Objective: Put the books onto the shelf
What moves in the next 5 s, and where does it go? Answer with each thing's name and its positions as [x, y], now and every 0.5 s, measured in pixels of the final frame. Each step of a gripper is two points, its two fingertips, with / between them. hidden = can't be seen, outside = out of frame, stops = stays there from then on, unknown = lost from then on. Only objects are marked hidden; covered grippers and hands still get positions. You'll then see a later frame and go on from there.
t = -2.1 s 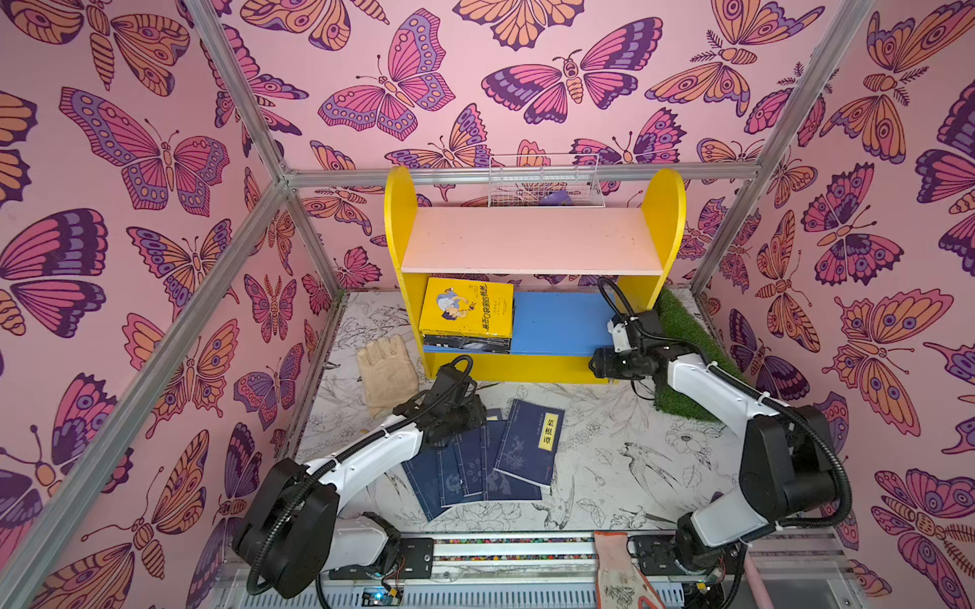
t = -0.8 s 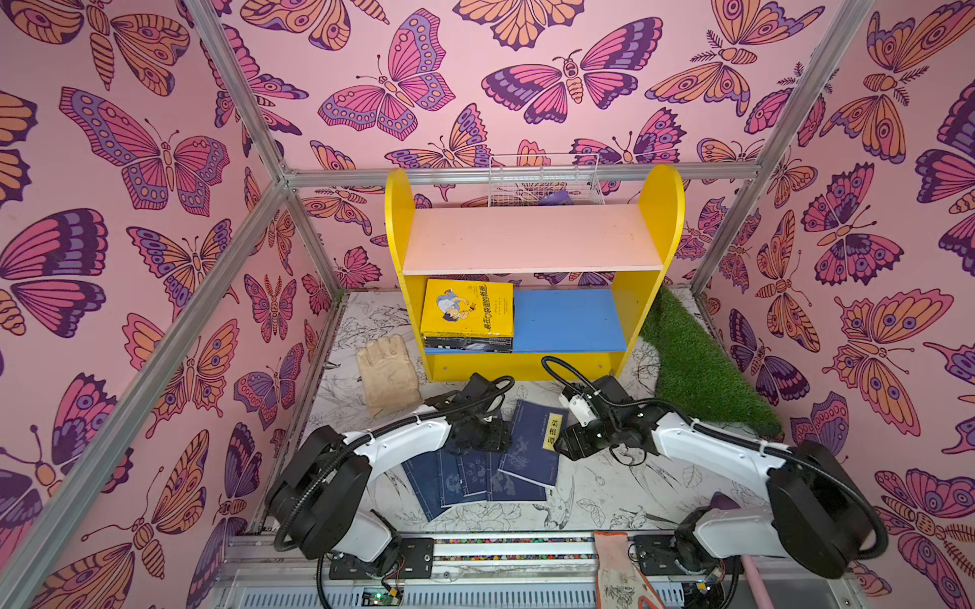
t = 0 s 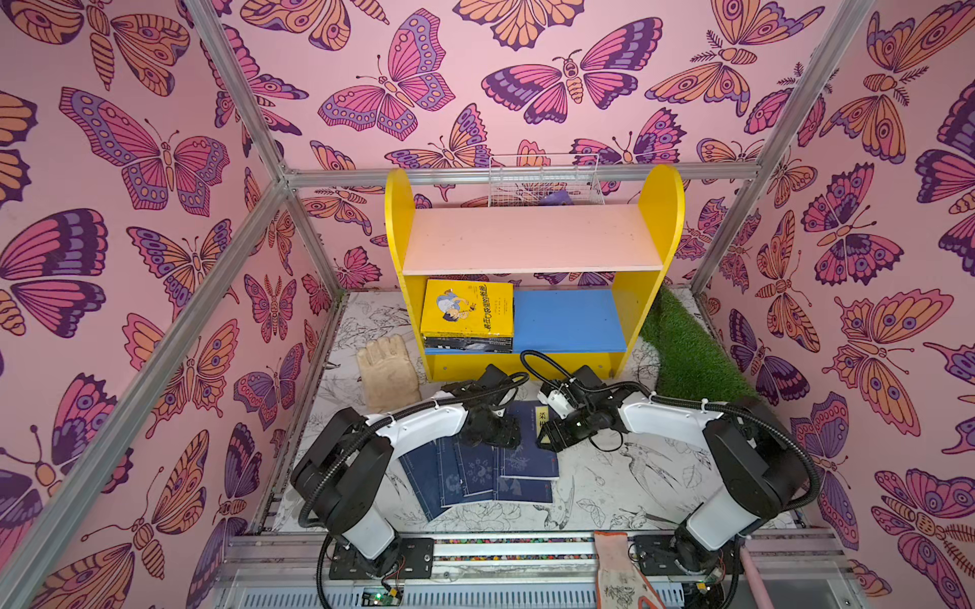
robot's left gripper: [494, 438]/[520, 442] [484, 440]/[507, 440] [485, 443]/[505, 442] [484, 436]/[504, 436] [486, 418]/[503, 417] [509, 416]/[516, 416] [496, 415]/[508, 414] [465, 426]/[484, 421] [467, 430]/[489, 424] [482, 418]/[500, 412] [501, 423]/[503, 422]
robot's right gripper: [537, 446]/[553, 438] [523, 452]/[537, 442] [522, 442]/[537, 433] [522, 432]/[538, 425] [523, 434]/[538, 427] [524, 433]/[540, 427] [526, 431]/[535, 427] [527, 426]/[528, 426] [529, 419]/[530, 419] stops

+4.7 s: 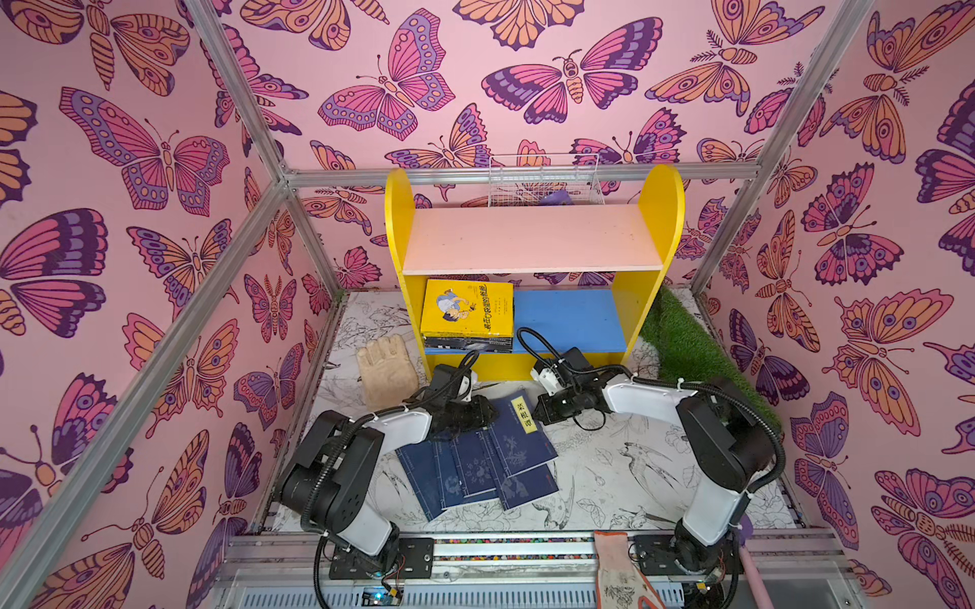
dark blue book with yellow label: [518, 434] [519, 433] [500, 367] [478, 288] [455, 229] [448, 225] [456, 241] stops
robot's left gripper: [490, 419]/[501, 415] [501, 420]/[504, 420] [500, 409]/[502, 410] [461, 279]/[463, 279] [434, 251]/[435, 248] [434, 242]/[435, 239] [416, 249]/[421, 224] [410, 257]/[419, 226] [409, 258]/[419, 227] [408, 262]/[419, 231] [388, 281]/[403, 241]
robot's right gripper: [532, 417]/[533, 417] [534, 418]/[535, 418] [566, 392]/[586, 390] [577, 385]/[597, 385] [572, 387]/[592, 385] [573, 387]/[593, 385] [573, 389]/[593, 386] [552, 379]/[569, 373] [480, 274]/[498, 255] [469, 267]/[487, 250] [469, 263]/[486, 248]

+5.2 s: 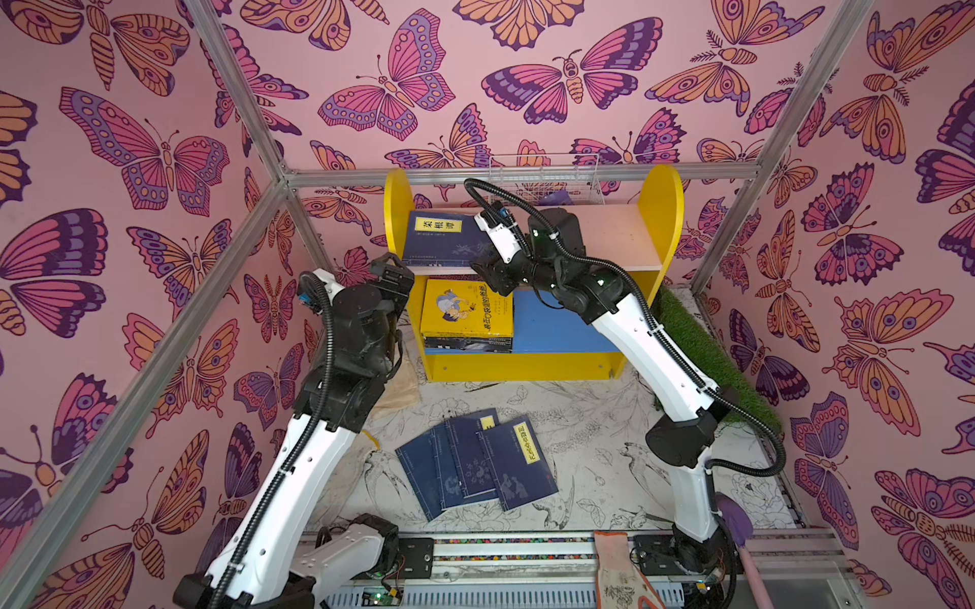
dark blue book with long title label: [519, 463] [519, 463] [519, 463] [515, 463] [517, 454] [521, 447] [518, 453] [504, 435] [497, 375] [490, 315] [484, 265]
robot's left gripper: [377, 295]/[394, 255] [396, 383]/[430, 357] [454, 436]/[493, 432] [464, 459]/[501, 457] [487, 463]/[512, 462] [498, 451]/[515, 451] [491, 444]/[497, 444] [498, 422]/[500, 423] [485, 350]/[486, 351] [473, 289]/[474, 290] [464, 279]/[466, 280]
robot's right gripper: [468, 262]/[485, 248] [525, 322]/[543, 303] [528, 457]/[541, 446] [510, 447]/[520, 440] [509, 437]/[519, 431] [507, 436]/[517, 429] [507, 439]/[517, 433] [521, 420]/[534, 411] [566, 356]/[581, 335] [550, 324]/[554, 311] [537, 291]/[533, 286]

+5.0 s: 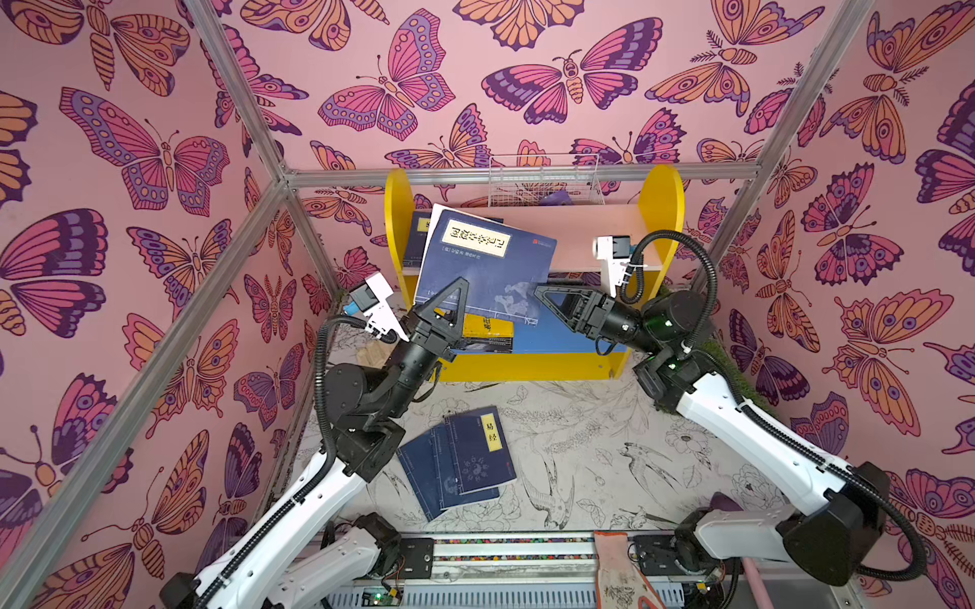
dark blue book with long title label: [484, 265] [483, 260] [483, 192] [463, 219] [457, 222] [452, 227] [457, 233] stops
robot's left gripper: [464, 279]/[466, 280] [458, 278]/[465, 280] [390, 332]/[417, 314] [402, 372]/[427, 352] [413, 374]/[437, 355] [417, 375]/[441, 355] [420, 376]/[444, 356] [424, 377]/[447, 357] [425, 379]/[448, 359] stops
robot's right gripper: [537, 291]/[533, 286] [524, 287]/[524, 287] [517, 212]/[518, 213] [488, 228]/[489, 230] [484, 231]/[485, 233] [479, 237]/[480, 238] [482, 231]/[492, 239] [482, 236]/[498, 239] [485, 241]/[510, 238] [510, 243]/[537, 239] [516, 249]/[543, 242]

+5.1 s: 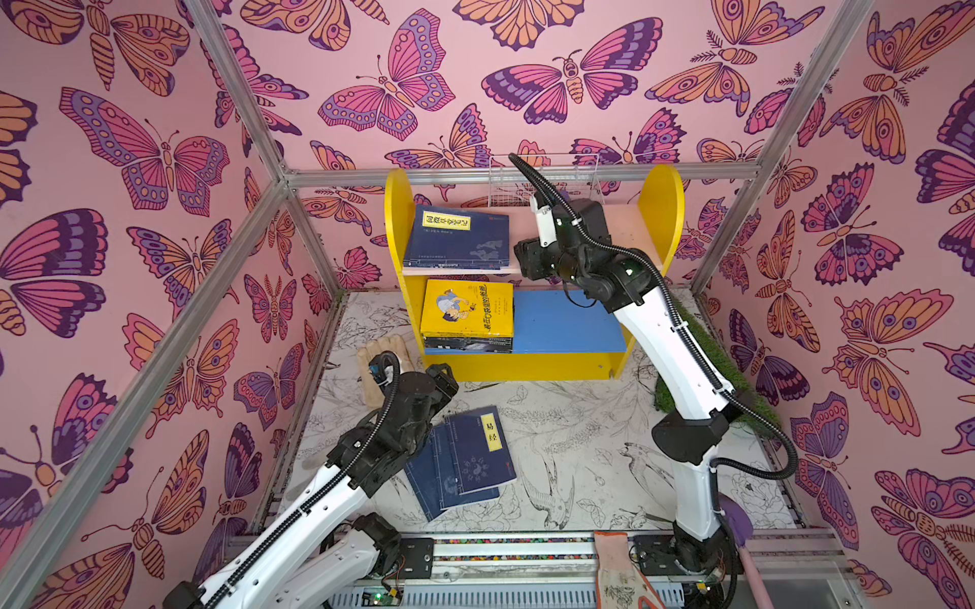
dark blue book with two-character label: [480, 449] [480, 449] [480, 449] [480, 449] [480, 449] [480, 449] [481, 449] [488, 447] [490, 443] [502, 402] [499, 326]
robot's left gripper: [426, 387]/[448, 366] [426, 389]/[448, 368] [428, 363]/[452, 348] [446, 292]/[447, 291] [443, 333]/[446, 331] [437, 446]/[459, 436] [446, 463]/[469, 454] [471, 456]/[489, 448] [479, 453]/[481, 452] [494, 424]/[496, 425] [482, 314]/[484, 315]
robot's right gripper: [513, 248]/[539, 242] [498, 245]/[523, 239] [524, 257]/[551, 248] [545, 305]/[571, 295] [522, 384]/[541, 369] [495, 452]/[509, 437] [494, 452]/[506, 439] [494, 450]/[506, 437] [497, 452]/[509, 439] [544, 382]/[564, 369] [565, 329]/[577, 314]

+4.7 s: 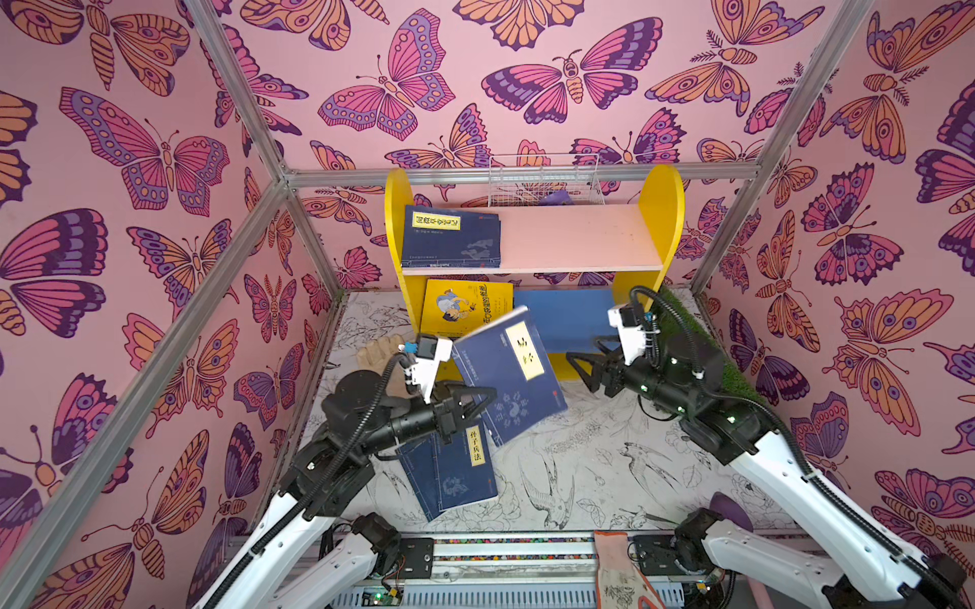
dark blue book with two-character label: [509, 376] [492, 293] [491, 239] [498, 204] [498, 181] [468, 210] [457, 218] [459, 230] stops
robot's left gripper: [493, 390]/[495, 391] [489, 297]/[491, 298] [480, 287]/[481, 288] [464, 295]/[477, 299] [420, 354]/[441, 342] [427, 368]/[448, 354] [433, 369]/[454, 356] [439, 371]/[458, 357] [444, 373]/[464, 360] [444, 375]/[464, 361] [439, 293]/[451, 284]
robot's right gripper: [568, 355]/[591, 341] [536, 330]/[540, 317] [521, 309]/[518, 304] [512, 281]/[512, 281] [523, 209]/[523, 210] [499, 227]/[499, 228] [486, 236]/[487, 237] [486, 233]/[495, 238] [484, 237]/[501, 237] [476, 234]/[498, 234] [474, 235]/[496, 235]

